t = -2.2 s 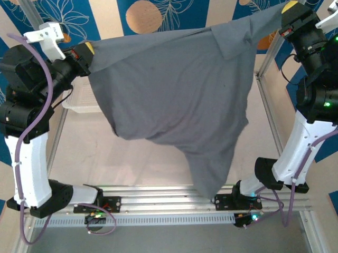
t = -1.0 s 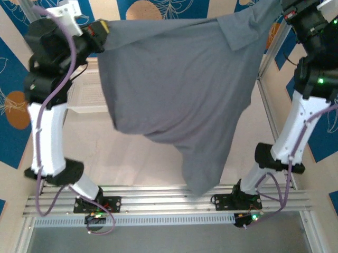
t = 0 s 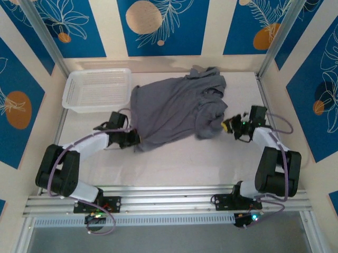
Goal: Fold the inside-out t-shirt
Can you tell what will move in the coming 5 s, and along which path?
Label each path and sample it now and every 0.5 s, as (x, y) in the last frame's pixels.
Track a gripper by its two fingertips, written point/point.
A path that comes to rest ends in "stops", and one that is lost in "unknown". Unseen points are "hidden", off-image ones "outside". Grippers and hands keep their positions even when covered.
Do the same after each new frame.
gray t-shirt: (178, 108) (178, 111) (177, 119) (177, 119) (177, 119) (177, 119) (183, 119) stops
robot's left gripper: (140, 141)/(140, 141) (133, 138)/(133, 138) (119, 134)/(127, 133) (137, 129)/(146, 129) (136, 131)/(144, 130) (134, 131)/(143, 130) (134, 132)/(143, 131) (134, 145)/(141, 144) stops
robot's right gripper: (223, 123)/(223, 123) (228, 130)/(228, 130) (233, 126)/(239, 139) (216, 114)/(222, 119) (215, 114)/(221, 119) (224, 112)/(224, 113) (235, 108)/(242, 115) (216, 136)/(222, 142) (204, 152)/(211, 155) (201, 152)/(206, 156) (201, 151)/(206, 154)

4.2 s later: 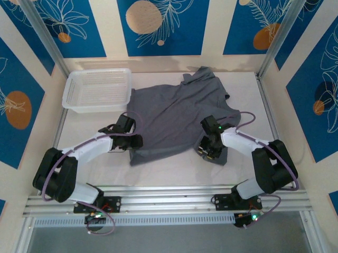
gray t-shirt: (183, 119) (183, 119) (183, 119) (183, 119) (182, 118) (182, 117) (185, 109) (189, 97) (193, 84) (185, 89) (186, 58)
robot's left gripper: (132, 145)/(140, 143) (132, 144)/(139, 143) (132, 144)/(139, 143) (131, 144)/(139, 143) (128, 147)/(136, 146) (130, 164)/(135, 163) (133, 167)/(138, 164) (130, 128)/(130, 128) (85, 49)/(85, 49) (80, 29)/(80, 29) (103, 8)/(103, 8)
robot's right gripper: (202, 152)/(208, 155) (201, 151)/(206, 155) (202, 151)/(206, 154) (204, 154)/(204, 155) (210, 142)/(211, 142) (211, 141)/(211, 141) (210, 142)/(211, 142) (221, 112)/(222, 113) (314, 29)/(315, 29) outside outside

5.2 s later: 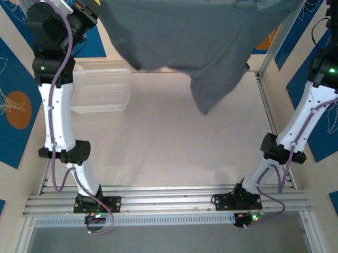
gray t-shirt: (193, 38) (186, 86) (183, 97) (181, 108) (179, 117) (180, 117) (182, 118) stops
robot's left gripper: outside (137, 98)/(137, 98) (136, 133)/(136, 133) (116, 143)/(117, 143) (114, 127)/(121, 124) (133, 132)/(133, 132) (138, 138)/(142, 137) (123, 131)/(132, 128) (116, 136)/(126, 134) (117, 152)/(125, 148) (124, 157)/(129, 155)
robot's right gripper: outside (235, 73)/(235, 73) (226, 120)/(226, 120) (239, 144)/(239, 145) (240, 118)/(245, 127) (223, 125)/(223, 126) (232, 123)/(234, 126) (240, 140)/(245, 149) (241, 144)/(242, 144) (249, 135)/(249, 136) (246, 138)/(246, 138)

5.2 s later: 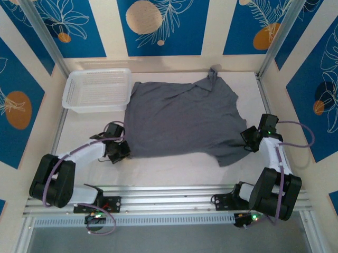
gray t-shirt: (184, 119) (186, 122) (188, 115) (188, 113) (188, 113) (188, 113) (188, 112) (186, 110) (186, 110) (186, 110) (186, 119)
robot's left gripper: (127, 156)/(127, 156) (126, 152)/(126, 152) (125, 126)/(125, 126) (123, 124)/(123, 124) (123, 128)/(126, 126) (123, 114)/(129, 111) (130, 128)/(137, 126) (130, 129)/(137, 127) (141, 118)/(141, 118) (141, 124)/(141, 124) (138, 146)/(138, 146)
robot's right gripper: (246, 138)/(246, 139) (247, 150)/(247, 150) (246, 127)/(246, 127) (247, 123)/(247, 123) (240, 117)/(244, 123) (246, 129)/(252, 138) (242, 142)/(243, 142) (233, 103)/(233, 104) (232, 105)/(234, 111) (237, 124)/(237, 124) (242, 145)/(242, 146)

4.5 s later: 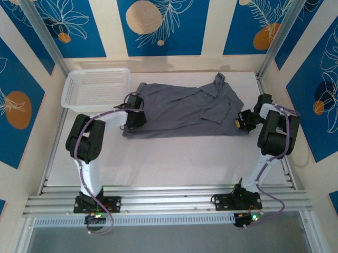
gray t-shirt: (186, 110) (186, 119) (186, 128) (186, 135) (186, 135) (186, 135) (187, 134) (189, 130) stops
robot's left gripper: (141, 124)/(141, 124) (138, 147)/(138, 147) (134, 125)/(142, 124) (132, 118)/(140, 117) (133, 120)/(141, 119) (133, 120)/(141, 119) (133, 120)/(141, 119) (138, 101)/(146, 101) (146, 100)/(154, 101) (143, 97)/(143, 97) (142, 97)/(142, 97)
robot's right gripper: (237, 124)/(237, 124) (242, 146)/(242, 146) (239, 99)/(242, 101) (226, 97)/(230, 98) (219, 100)/(227, 101) (217, 100)/(226, 100) (221, 99)/(221, 99) (235, 97)/(236, 97) (235, 96)/(236, 96) (236, 96)/(237, 96) (240, 94)/(240, 94)

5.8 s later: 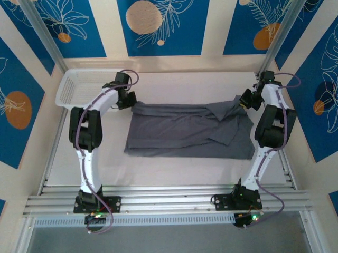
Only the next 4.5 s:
gray t-shirt: (192, 130) (191, 134) (191, 135) (191, 135) (191, 135) (191, 135) (190, 135) (190, 135) (187, 137) (182, 139)
robot's left gripper: (132, 104)/(132, 104) (130, 110)/(130, 110) (129, 115)/(131, 114) (129, 111)/(133, 110) (144, 110)/(149, 109) (142, 112)/(147, 112) (141, 115)/(147, 114) (146, 124)/(146, 124) (152, 115)/(152, 115) (163, 98)/(163, 98)
robot's right gripper: (242, 104)/(242, 105) (245, 111)/(245, 112) (243, 121)/(245, 124) (246, 110)/(251, 118) (236, 108)/(242, 114) (240, 116)/(240, 116) (250, 133)/(250, 133) (243, 126)/(244, 127) (235, 131)/(235, 131) (219, 142)/(219, 142)

